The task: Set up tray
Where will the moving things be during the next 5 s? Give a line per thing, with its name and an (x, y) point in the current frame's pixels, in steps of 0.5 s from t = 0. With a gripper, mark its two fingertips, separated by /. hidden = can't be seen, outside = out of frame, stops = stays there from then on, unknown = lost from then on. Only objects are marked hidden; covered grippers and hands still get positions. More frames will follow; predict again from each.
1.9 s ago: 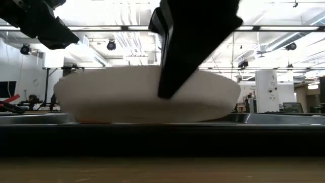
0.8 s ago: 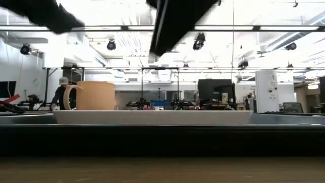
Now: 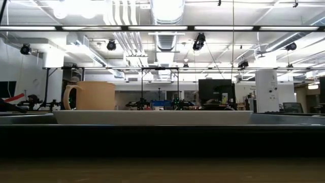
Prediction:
white plate: (153, 118) (153, 118) (153, 118) (157, 118) (162, 118) (166, 117) stops
dark bowl: hidden hidden hidden hidden hidden (127, 27) (156, 64) (162, 85) (167, 90) stops
orange mug: (91, 101) (91, 101) (91, 101) (94, 100) (96, 100) stops
robot's left gripper: outside outside outside outside outside (138, 35)/(138, 35) (157, 72)/(157, 72) (158, 87)/(158, 87) (161, 86)/(162, 85) (149, 46)/(150, 41) (102, 25)/(102, 20)
robot's right gripper: outside outside outside outside outside outside outside/(253, 0) (264, 4)/(261, 5) (264, 3)/(260, 4) (262, 2)/(259, 4) (234, 0)/(237, 2)

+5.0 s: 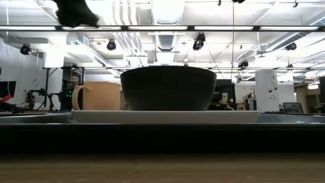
robot's left gripper: (99, 28)/(100, 24) (81, 66)/(82, 65) (63, 89)/(66, 89) (58, 101)/(60, 102) (50, 106)/(51, 110) (47, 111)/(48, 117) (55, 112)/(55, 118) (56, 113)/(57, 119) (53, 120)/(53, 120) (70, 89)/(70, 89) (79, 48)/(79, 48)
robot's right gripper: (233, 1)/(236, 3) (222, 4)/(225, 6) (221, 7)/(223, 8) (222, 14)/(223, 14) (225, 17)/(225, 16) (224, 17)/(225, 16) (224, 16)/(224, 16) (221, 10)/(221, 11) outside outside outside

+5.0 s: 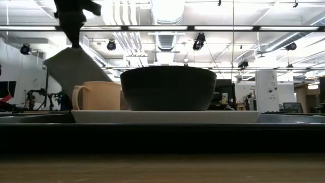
grey cloth napkin: (81, 79) (119, 68) (134, 59) (134, 52) (101, 32) (68, 12) (53, 8) (37, 3) (41, 5) (51, 7) (44, 8)
robot's left gripper: (78, 50)/(78, 50) (109, 27)/(109, 27) (126, 22)/(126, 22) (124, 9)/(124, 9) outside outside outside outside outside outside outside
robot's right gripper: outside outside outside (204, 22)/(207, 19) outside outside outside outside outside outside outside

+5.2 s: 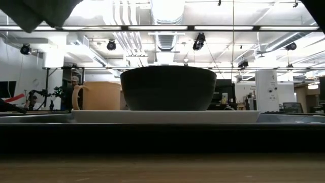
grey cloth napkin: (40, 8) (133, 24) (241, 9) (290, 23) (312, 43) (299, 42) hidden hidden hidden (311, 35) hidden
robot's right gripper: outside outside outside outside outside (295, 5)/(295, 5) (248, 49)/(248, 49) outside outside outside outside

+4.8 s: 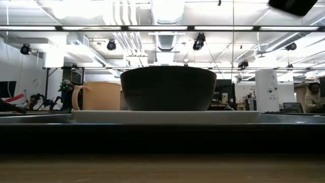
white plate: (166, 117) (166, 117) (166, 117) (166, 117) (166, 117) (166, 117) (166, 117) (166, 117) (164, 117) (158, 117) (147, 117)
dark bowl: (169, 91) (169, 91) (169, 91) (169, 91) (169, 91) (169, 91) (169, 91) (169, 91) (168, 91) (164, 91) (158, 91)
grey cloth napkin: hidden hidden (282, 98) (280, 101) (278, 105) (281, 110) (284, 112) (285, 112) (285, 112) (284, 113) (282, 114)
robot's right gripper: outside (277, 18)/(277, 18) (252, 67)/(252, 67) (247, 98)/(247, 98) (232, 103)/(231, 104) (225, 80)/(224, 83) (248, 87)/(246, 91) (248, 111)/(248, 111) (256, 116)/(256, 116) (248, 125)/(248, 125) (252, 123)/(252, 123)

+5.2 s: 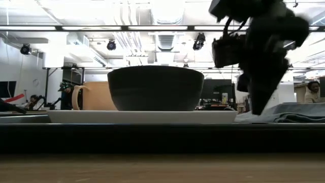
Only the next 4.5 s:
robot's right gripper: (258, 115)/(258, 115) (272, 110)/(272, 110) (267, 109)/(267, 109) (268, 129)/(267, 129) (262, 105)/(262, 105) (183, 69)/(183, 69) (177, 80)/(177, 80) (159, 98)/(164, 100) (158, 103)/(166, 103) (160, 109)/(169, 109)

